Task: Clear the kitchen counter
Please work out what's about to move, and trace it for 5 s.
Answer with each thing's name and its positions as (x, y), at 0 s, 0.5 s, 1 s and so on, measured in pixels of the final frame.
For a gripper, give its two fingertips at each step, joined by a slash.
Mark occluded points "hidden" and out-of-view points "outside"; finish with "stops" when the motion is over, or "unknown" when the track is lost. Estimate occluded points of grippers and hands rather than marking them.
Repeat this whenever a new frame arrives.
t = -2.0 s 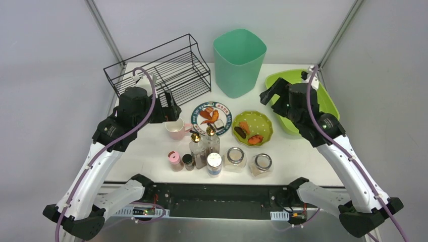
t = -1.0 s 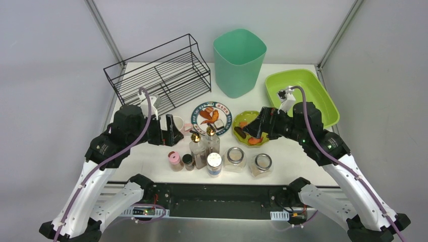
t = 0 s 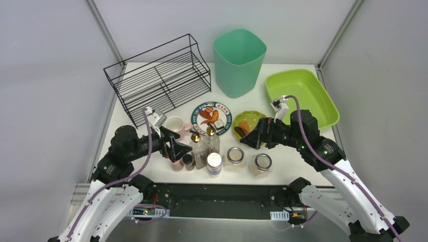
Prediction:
glass bottle with gold pourer and light brown liquid: (198, 152) (198, 152) (198, 152) (199, 152) (199, 152) (198, 153) (197, 150) (195, 140) (190, 121) (188, 84) (176, 56)
robot's left gripper: (180, 135)/(192, 147) (184, 131)/(194, 145) (192, 135)/(201, 148) (196, 136)/(203, 145) (197, 133)/(202, 138) (197, 133)/(201, 138) (195, 133)/(199, 138) (194, 121)/(198, 127) (189, 100)/(194, 105) (187, 59)/(194, 63) (168, 28)/(176, 30)
robot's right gripper: (241, 140)/(253, 137) (238, 142)/(250, 139) (237, 143)/(249, 140) (236, 145)/(248, 142) (236, 147)/(247, 144) (236, 147)/(247, 145) (235, 148)/(246, 146) (234, 149)/(245, 147) (231, 149)/(243, 146) stops

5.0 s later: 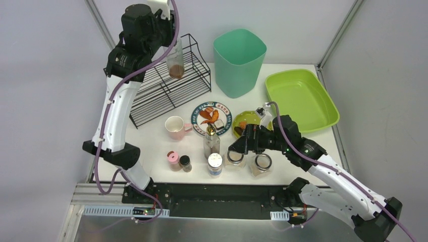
glass bottle with gold pourer and light brown liquid: (175, 53) (151, 38) (139, 44) (136, 43) (133, 43) (132, 43) (133, 44) (136, 50) (136, 58) (126, 61) (121, 62)
robot's left gripper: (167, 26)/(175, 28) (144, 12)/(153, 12) (128, 9)/(136, 8) (123, 11)/(131, 10) (118, 10)/(125, 10) (115, 10)/(123, 9) (118, 10)/(125, 9) (127, 15)/(134, 14) (129, 34)/(135, 33) (111, 42)/(117, 41) (109, 50)/(115, 47)
robot's right gripper: (229, 148)/(241, 147) (220, 149)/(231, 147) (215, 153)/(226, 151) (214, 156)/(225, 154) (213, 156)/(223, 154) (210, 157)/(221, 156) (209, 159)/(220, 157) (210, 161)/(220, 159) (210, 164)/(220, 162) (209, 169)/(219, 166) (208, 171)/(218, 167)

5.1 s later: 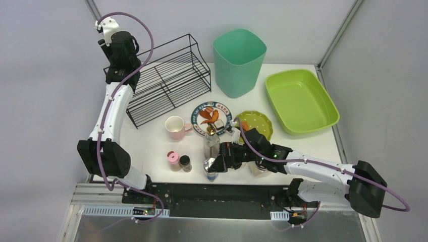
robot's left gripper: (109, 51)/(115, 48) (110, 54)/(116, 50) (106, 50)/(114, 46) (105, 45)/(114, 40) (107, 44)/(113, 41) (110, 41)/(112, 40) (108, 44)/(118, 39) (120, 48)/(134, 43) (169, 88)/(185, 91) (181, 119)/(194, 129) (192, 136)/(202, 150)
robot's right gripper: (208, 171)/(218, 167) (209, 171)/(219, 167) (208, 170)/(218, 167) (208, 171)/(218, 168) (208, 171)/(218, 168) (207, 171)/(217, 168) (208, 170)/(218, 167) (215, 169)/(226, 165) (229, 167)/(242, 161) (240, 166)/(254, 161) (239, 166)/(253, 161)

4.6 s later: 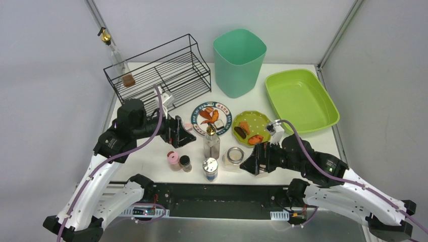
glass bottle with gold pourer and dark brown liquid: (212, 143) (212, 143) (212, 143) (212, 143) (212, 142) (210, 130) (205, 98) (198, 68) (185, 47) (172, 36) (161, 33)
robot's left gripper: (184, 126)/(196, 137) (194, 136)/(206, 149) (203, 127)/(216, 139) (209, 123)/(219, 133) (213, 125)/(218, 129) (214, 122)/(218, 127) (219, 88)/(226, 93) (198, 44)/(206, 47) (181, 22)/(189, 24) outside outside
robot's right gripper: (240, 166)/(254, 161) (238, 166)/(252, 162) (235, 169)/(249, 165) (234, 170)/(248, 166) (234, 170)/(248, 166) (235, 170)/(248, 167) (234, 170)/(247, 167) (230, 171)/(242, 167) (226, 172)/(238, 168) (223, 173)/(234, 170) (223, 173)/(234, 170)

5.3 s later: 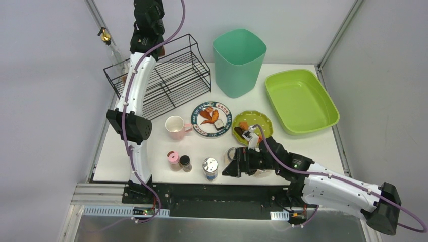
glass bottle with gold pourer and dark brown liquid: (157, 31) (155, 29) (159, 42) (159, 47) stops
robot's left gripper: outside outside (147, 12)/(155, 11) (148, 23)/(155, 22) (139, 25)/(156, 21) (131, 21)/(152, 16) (137, 65)/(157, 58) (151, 109)/(168, 104) (161, 124)/(177, 123) (160, 127)/(176, 127) (158, 128)/(174, 128)
robot's right gripper: (222, 173)/(234, 170) (222, 174)/(233, 171) (221, 173)/(233, 171) (222, 174)/(234, 172) (223, 175)/(235, 172) (223, 168)/(235, 164) (218, 144)/(235, 140) (213, 97)/(230, 105) (199, 77)/(206, 84) (198, 73)/(203, 78) (188, 84)/(194, 89)

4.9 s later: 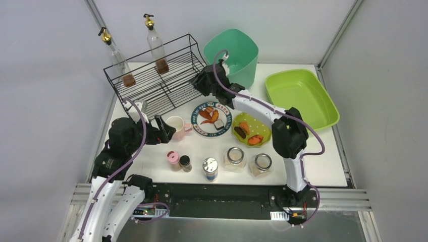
glass bottle with gold pourer and light brown liquid: (118, 63) (118, 63) (118, 63) (118, 63) (118, 63) (119, 63) (120, 63) (127, 64) (138, 72) (144, 75) (144, 75)
glass bottle with gold pourer and dark brown liquid: (156, 49) (156, 49) (156, 49) (156, 49) (156, 49) (157, 49) (159, 49) (167, 53) (178, 60) (185, 64) (185, 64)
black wire rack: (161, 80) (161, 80) (161, 80) (161, 80) (161, 80) (161, 80) (163, 81) (168, 85) (178, 92) (183, 96) (183, 96)
teal plastic bin: (233, 61) (253, 63) stops
blue-rimmed plate with food: (211, 119) (211, 119) (211, 119) (211, 119) (211, 119) (211, 119) (211, 119) (211, 119) (211, 126) (211, 134) (211, 134)
robot's left gripper: (158, 128)/(175, 128) (158, 128)/(174, 128) (158, 128)/(174, 129) (149, 129)/(166, 127) (140, 130)/(158, 126) (140, 131)/(158, 126) (140, 131)/(158, 126) (139, 131)/(158, 126) (139, 131)/(158, 126) (139, 131)/(158, 126) (149, 130)/(168, 128)
robot's right gripper: (190, 81)/(195, 86) (196, 77)/(202, 82) (195, 77)/(201, 83) (185, 85)/(191, 90) (184, 79)/(188, 84) (185, 76)/(187, 80) (186, 78)/(186, 78) (193, 85)/(193, 85) (205, 94)/(205, 94) (210, 95)/(212, 101) (210, 101)/(220, 112)

